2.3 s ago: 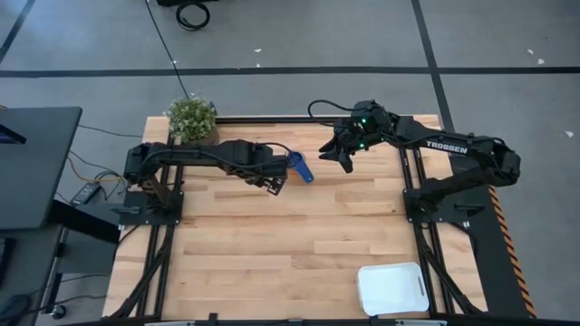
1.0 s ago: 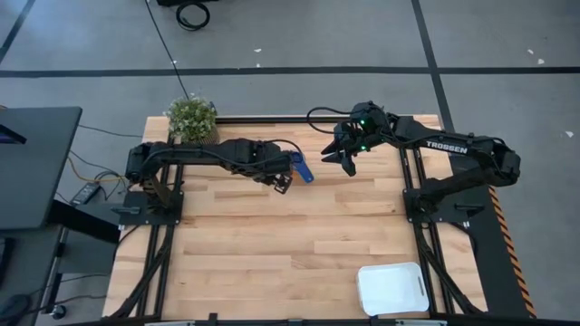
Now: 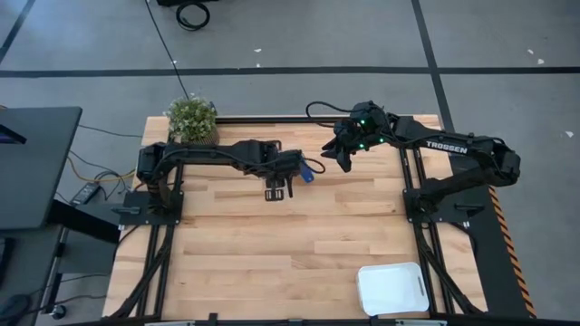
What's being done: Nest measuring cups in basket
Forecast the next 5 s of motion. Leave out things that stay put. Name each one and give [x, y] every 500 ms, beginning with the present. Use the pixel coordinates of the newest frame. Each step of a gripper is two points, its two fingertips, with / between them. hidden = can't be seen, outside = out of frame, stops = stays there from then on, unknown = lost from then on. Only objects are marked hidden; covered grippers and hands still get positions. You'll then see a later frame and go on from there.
robot's left gripper: [280, 169]/[280, 178] [285, 168]/[283, 176] [285, 161]/[286, 169] [288, 162]/[290, 171] [288, 163]/[291, 172] [281, 165]/[285, 173] [274, 171]/[274, 171] [269, 165]/[269, 165] [265, 165]/[265, 165] [265, 166]/[265, 166] [264, 171]/[264, 171]
robot's right gripper: [321, 155]/[322, 149] [322, 155]/[322, 148] [323, 152]/[325, 146] [324, 150]/[325, 143] [328, 154]/[330, 148] [328, 155]/[330, 148] [329, 152]/[329, 151] [314, 165]/[315, 163] [314, 160]/[315, 151] [310, 164]/[311, 155] [310, 167]/[311, 156]

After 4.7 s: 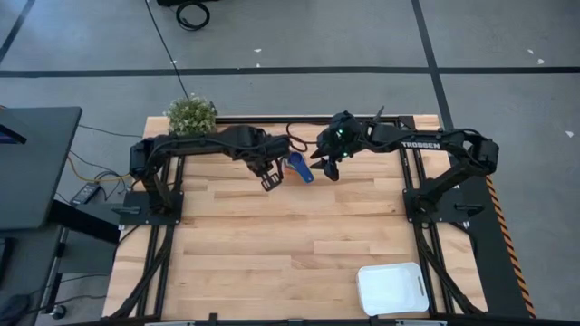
robot's left gripper: [264, 168]/[264, 168] [265, 172]/[265, 172] [270, 178]/[270, 178] [269, 182]/[269, 182] [258, 167]/[258, 167] [254, 168]/[254, 168] [268, 169]/[268, 169] [269, 170]/[269, 170] [272, 174]/[272, 174] [274, 177]/[274, 177] [276, 183]/[276, 183]

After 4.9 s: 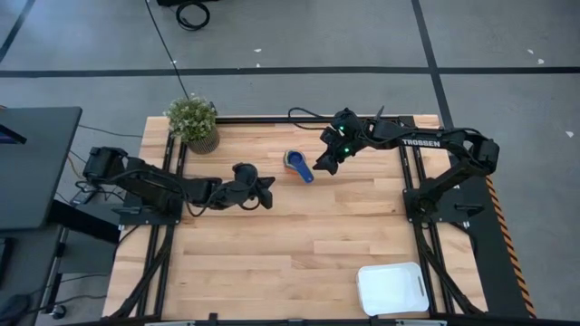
robot's left gripper: [275, 179]/[275, 179] [278, 185]/[278, 185] [279, 185]/[279, 185] [280, 188]/[280, 188] [280, 188]/[280, 188] [279, 188]/[279, 188] [277, 188]/[277, 188] [277, 188]/[277, 188] [276, 191]/[276, 191] [275, 182]/[275, 182] [271, 179]/[271, 179]
robot's right gripper: [312, 168]/[316, 162] [311, 163]/[315, 156] [309, 166]/[315, 160] [306, 174]/[313, 168] [301, 180]/[306, 176] [299, 176]/[303, 171] [301, 175]/[304, 171] [317, 166]/[317, 165] [326, 163]/[326, 163] [331, 168]/[331, 168] [331, 169]/[331, 169]

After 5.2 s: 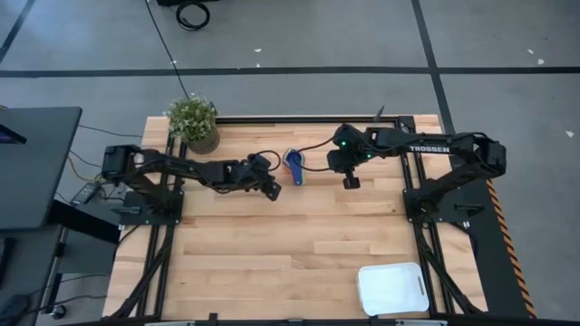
robot's left gripper: [274, 178]/[274, 178] [288, 173]/[288, 173] [309, 180]/[309, 180] [290, 185]/[290, 185] [258, 193]/[258, 193] [239, 194]/[239, 194] [232, 194]/[232, 195] [227, 191]/[227, 191] stops
robot's right gripper: [331, 170]/[331, 169] [331, 166]/[331, 165] [331, 166]/[331, 165] [332, 168]/[332, 168] [329, 169]/[329, 169] [319, 172]/[319, 172] [304, 173]/[304, 173] [303, 172]/[303, 171] [302, 172]/[302, 170] [302, 175]/[301, 168] [297, 169]/[297, 160]

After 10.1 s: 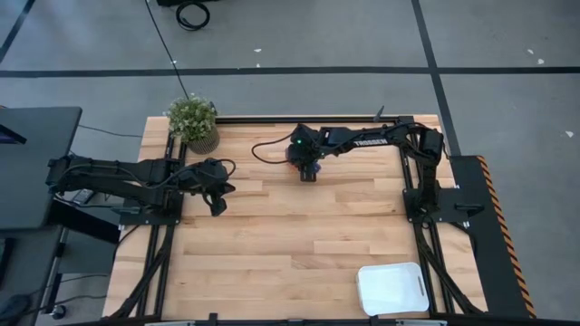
black mat with orange striped edges: hidden hidden hidden [74, 24] [133, 22] [218, 13] [241, 13] [214, 23] [210, 31] stops

